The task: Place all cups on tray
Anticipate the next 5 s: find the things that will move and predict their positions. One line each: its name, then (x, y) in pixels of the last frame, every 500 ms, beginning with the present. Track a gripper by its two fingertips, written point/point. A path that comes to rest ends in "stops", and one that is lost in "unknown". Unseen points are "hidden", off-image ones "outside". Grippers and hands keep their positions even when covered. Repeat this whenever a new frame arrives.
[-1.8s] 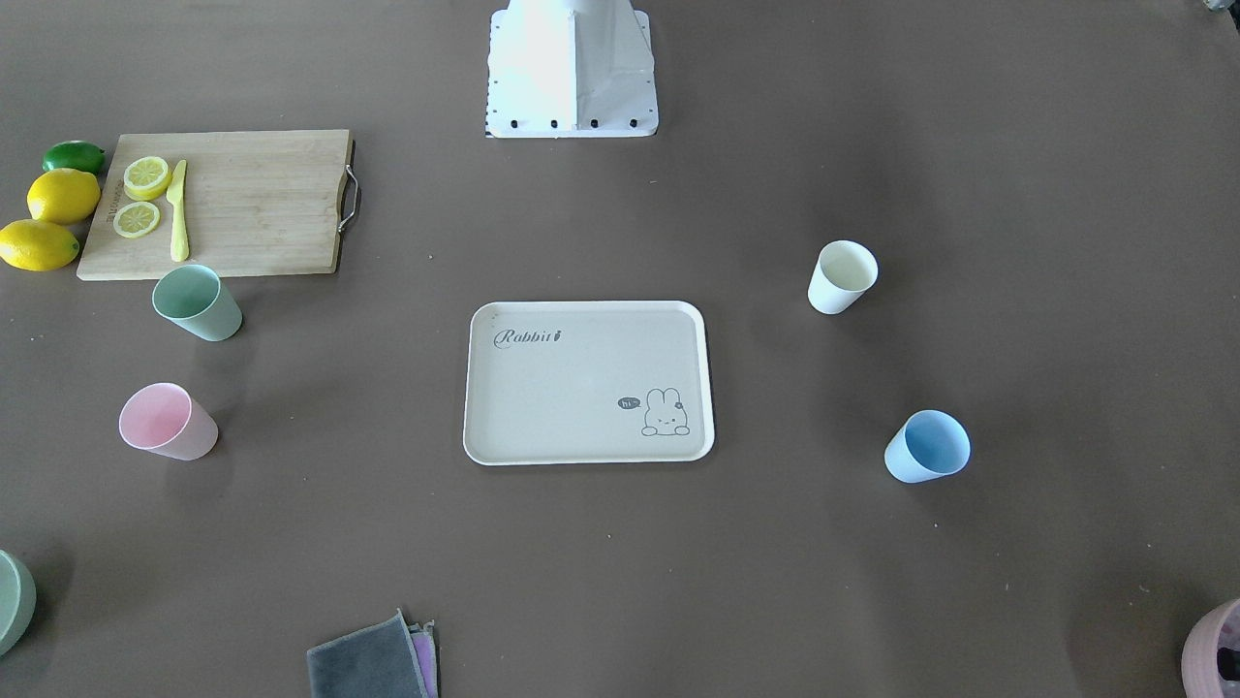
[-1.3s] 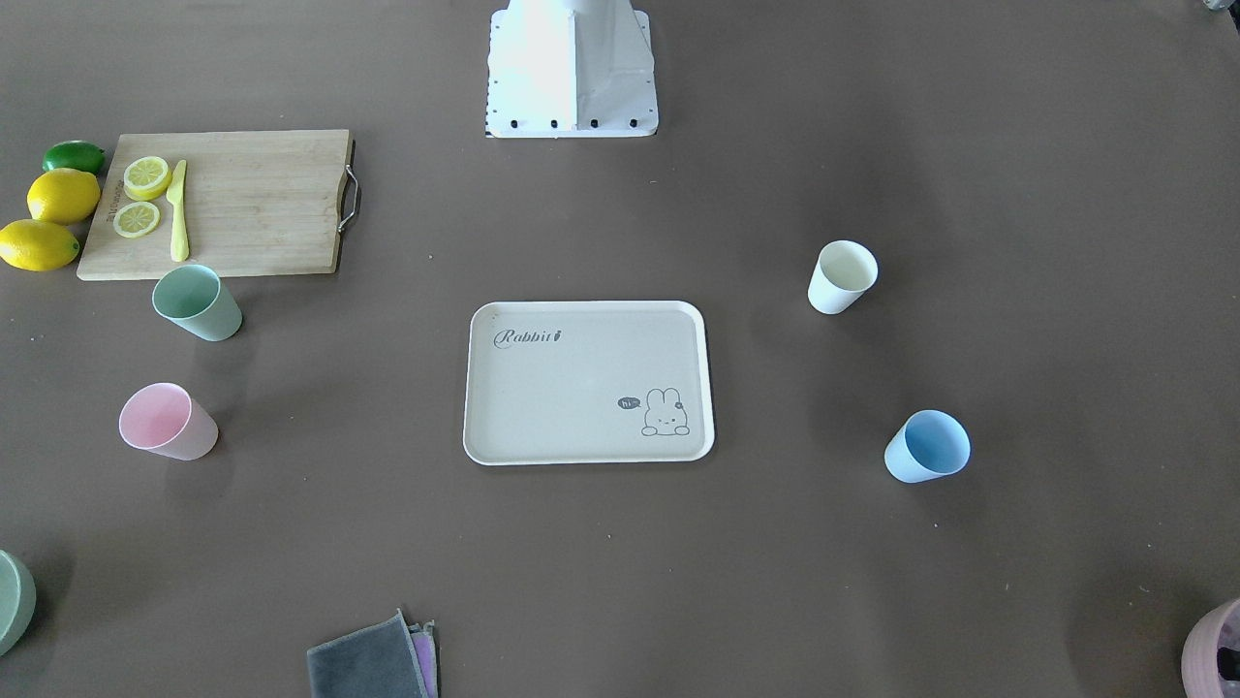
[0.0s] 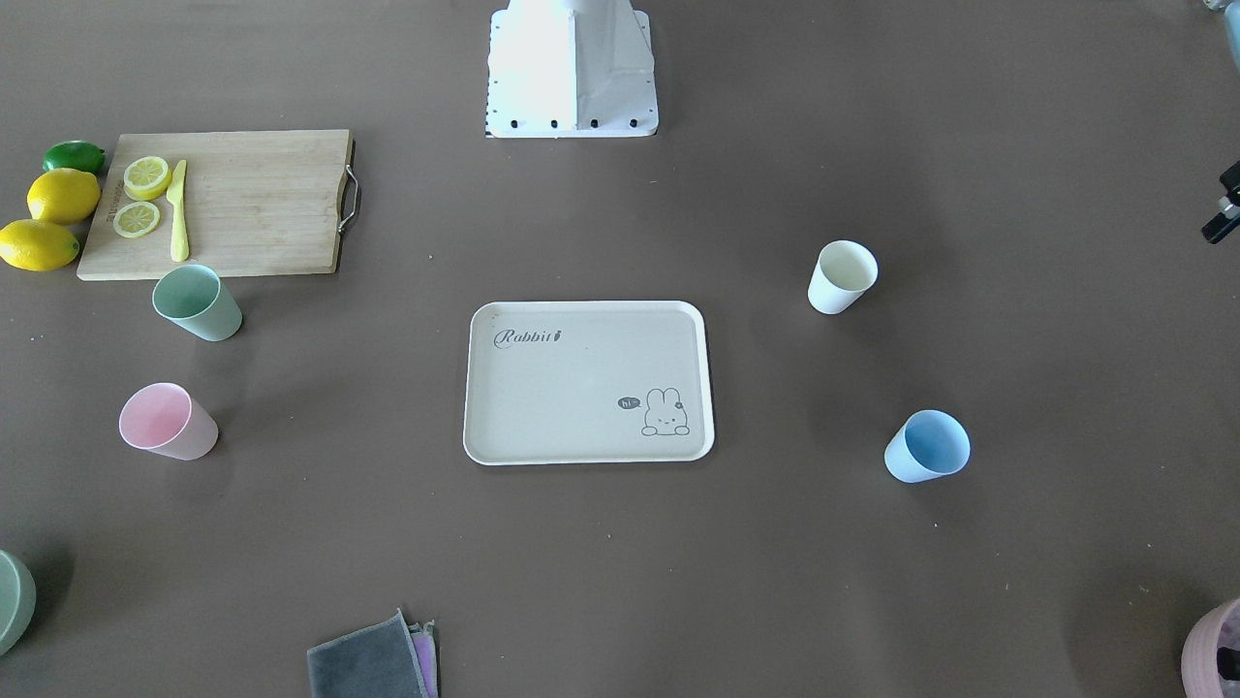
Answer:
cream cup: (843, 277) (843, 277) (840, 276) (836, 275) (828, 275) (771, 287) (692, 311) (660, 322) stops
robot's left gripper: outside/(1222, 238) (1095, 280)/(1032, 257) (946, 286)/(886, 273) (896, 287)/(853, 278) (855, 280)/(853, 279) (785, 298)/(783, 297) (699, 322)/(697, 322) (684, 321)/(679, 320) (782, 324)/(713, 315) (1061, 299)/(976, 280) (1141, 288)/(1053, 267)
robot's right gripper: outside outside outside outside outside outside outside (3, 323)/outside (14, 343)/outside (72, 391)/outside (139, 416)/(70, 422)

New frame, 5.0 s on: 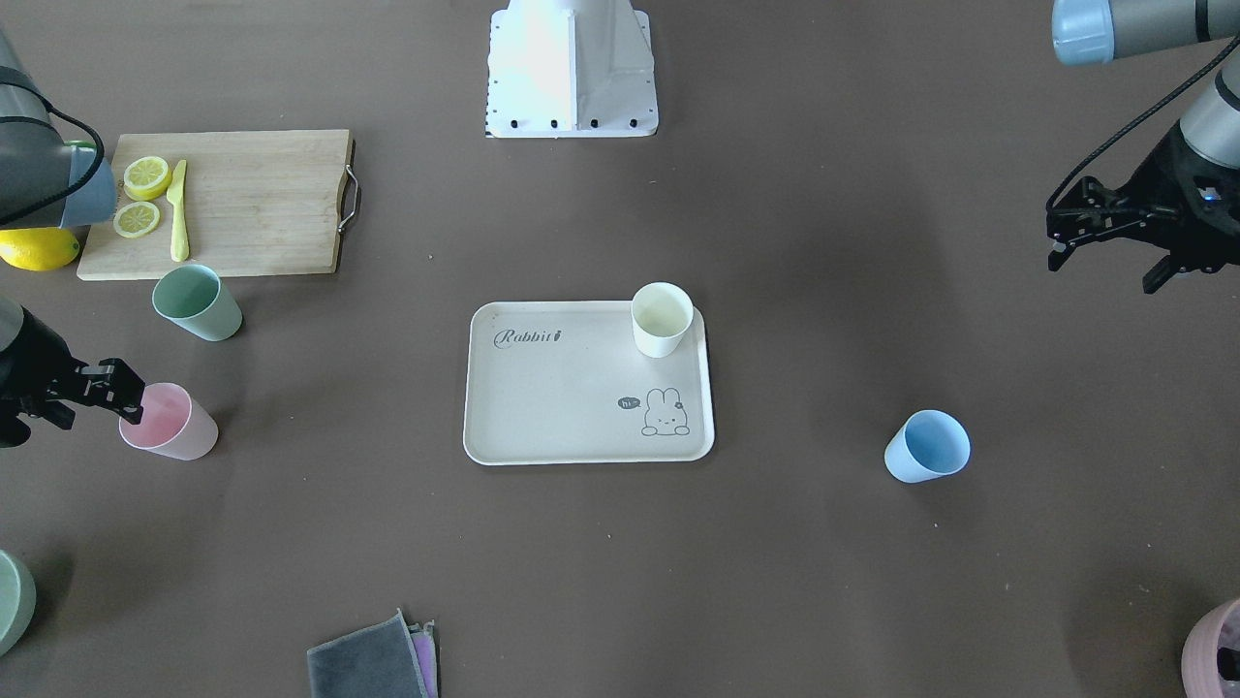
pink cup: (167, 421) (169, 416) (217, 417) (349, 425) (437, 416) (502, 408) stops
robot's left gripper: (1142, 288)/(1054, 266) (1143, 288)/(1055, 267) (1141, 291)/(1054, 270) (1140, 293)/(1053, 272) (1138, 293)/(1051, 273) (1138, 293)/(1051, 274) (1129, 331)/(1041, 311) (1093, 419)/(1009, 403) (1006, 456)/(934, 443) (982, 463)/(924, 451) (940, 459)/(935, 458)
robot's right gripper: (141, 416)/(73, 422) (153, 418)/(130, 420) (185, 428)/(181, 428) (349, 419)/(346, 419) (475, 393)/(472, 392) (502, 396)/(480, 389) (466, 394)/(393, 375) (273, 333)/(189, 325) (164, 297)/(74, 298) (137, 295)/(46, 297) (120, 295)/(27, 298)

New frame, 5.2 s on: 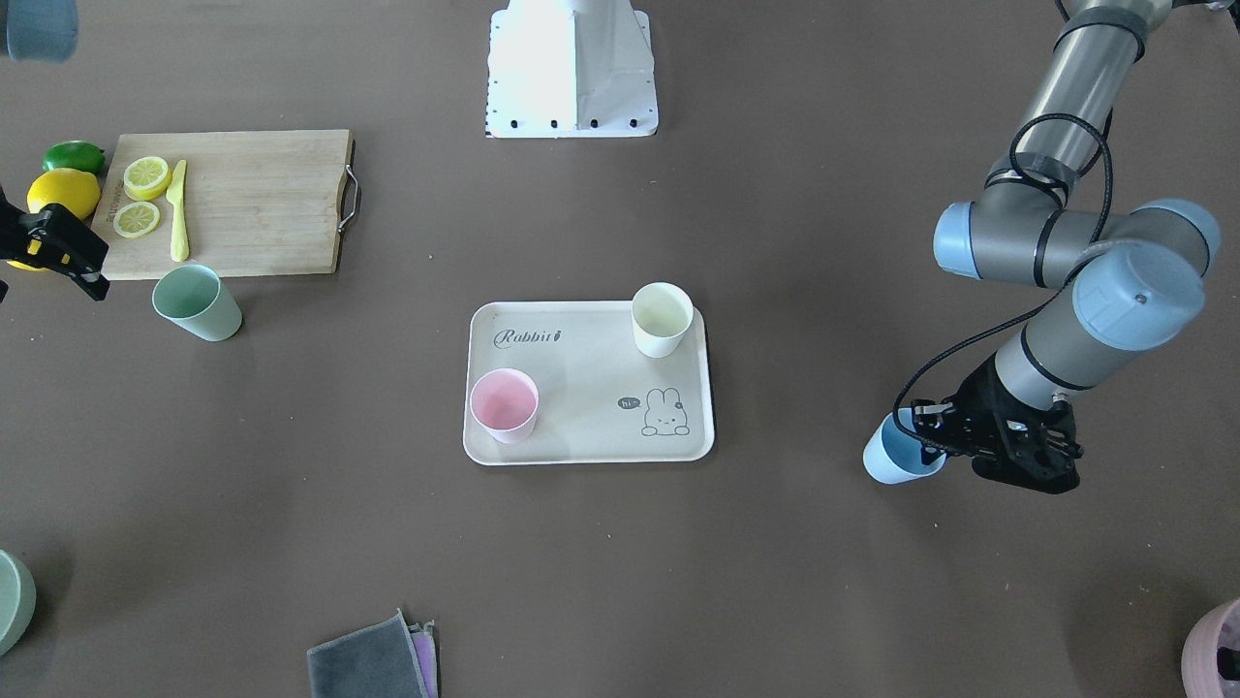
blue cup: (905, 446) (818, 429) (731, 413) (663, 399) stops
green cup: (198, 302) (198, 302) (198, 302) (198, 302) (198, 302) (198, 302) (198, 302) (199, 303) (261, 315) (394, 320) (500, 324)
robot's left gripper: (928, 458)/(926, 458) (814, 433)/(811, 433) (694, 404)/(691, 404) (689, 406)/(683, 405) (807, 397)/(737, 387) (1007, 368)/(924, 348) (1039, 365)/(956, 344) (1037, 365)/(955, 345) stops
robot's right gripper: (101, 294)/(7, 298) outside outside outside (7, 276)/outside (142, 289)/(67, 290) (194, 297)/(130, 298) (200, 309)/(177, 311) (245, 324)/(243, 324) (396, 316)/(394, 316) (506, 320)/(503, 319)

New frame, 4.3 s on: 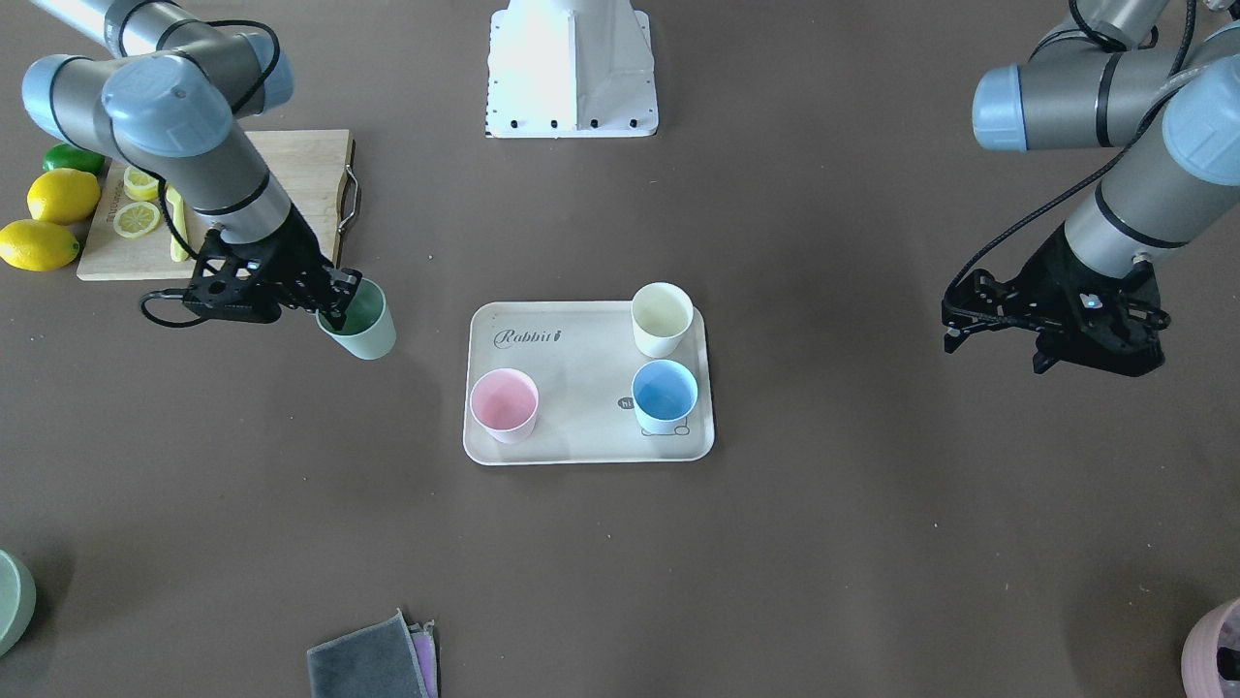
green cup: (356, 318) (463, 323) (535, 329) stops
robot's left gripper: (1031, 366)/(949, 346) (1029, 367)/(947, 347) (1027, 367)/(945, 347) (1028, 365)/(947, 344) (1101, 340)/(1018, 320) outside/(1198, 269) outside outside outside outside outside
robot's right gripper: (339, 324)/(336, 324) (483, 315)/(481, 315) (521, 329)/(511, 327) (511, 348)/(446, 334) (226, 361)/(135, 360) outside outside outside stops

